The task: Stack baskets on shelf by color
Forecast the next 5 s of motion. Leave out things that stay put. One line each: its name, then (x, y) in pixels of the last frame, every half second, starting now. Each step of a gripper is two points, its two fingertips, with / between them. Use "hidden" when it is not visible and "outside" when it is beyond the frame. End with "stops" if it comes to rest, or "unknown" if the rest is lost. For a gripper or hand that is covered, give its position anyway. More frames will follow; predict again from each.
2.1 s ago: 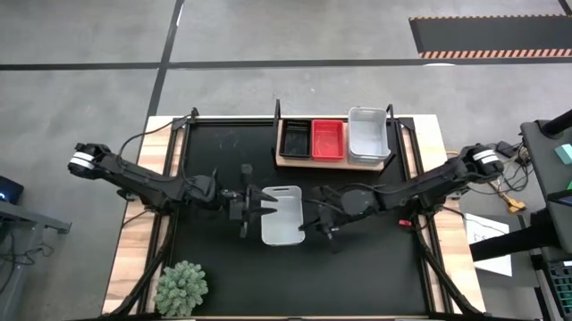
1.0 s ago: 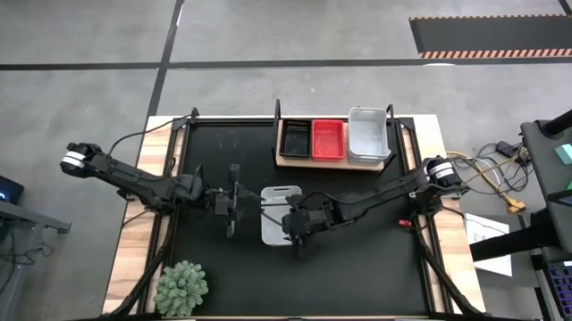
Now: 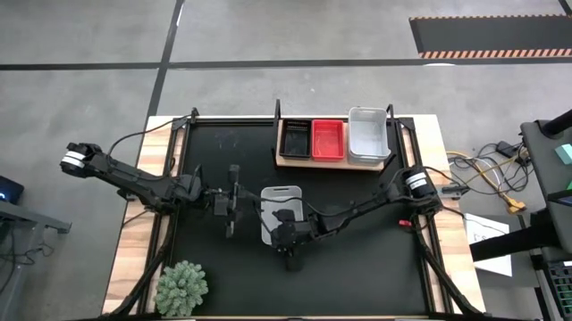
white plastic basket: (282, 215) (288, 213) (320, 169) (353, 132) (368, 122) (371, 123) (369, 126) (368, 129) stops
left gripper: (265, 199)/(265, 201) (265, 199)/(265, 201) (265, 199)/(265, 201) (265, 199)/(265, 201) (265, 199)/(265, 201) (265, 199)/(265, 201) (265, 199)/(265, 201) (265, 199)/(265, 201) (265, 199)/(265, 201) (265, 199)/(265, 201) (250, 195)/(250, 204)
right gripper: (273, 243)/(273, 245) (289, 243)/(290, 246) (320, 202)/(321, 205) (345, 163)/(345, 166) (354, 150)/(354, 152) (358, 147)/(358, 149) (360, 147)/(360, 150) (361, 148)/(361, 150) (363, 147)/(363, 152) (359, 149)/(359, 155) (347, 167)/(348, 172)

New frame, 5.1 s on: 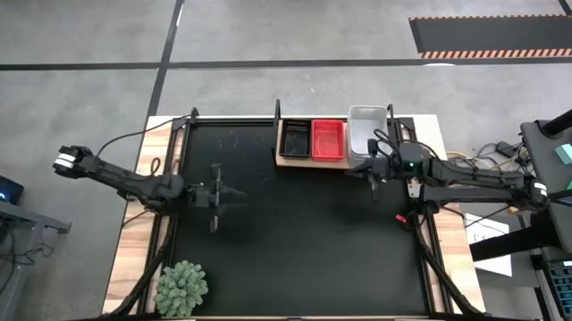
left gripper: (247, 193)/(247, 204) (231, 191)/(231, 202) (226, 189)/(226, 200) (230, 189)/(230, 199) (233, 188)/(233, 198) (237, 188)/(237, 197) (243, 196)/(243, 204) (243, 201)/(243, 209) (243, 205)/(243, 213) stops
right gripper: (345, 171)/(346, 176) (355, 177)/(356, 182) (366, 177)/(367, 181) (365, 179)/(366, 182) (363, 180)/(364, 184) stops

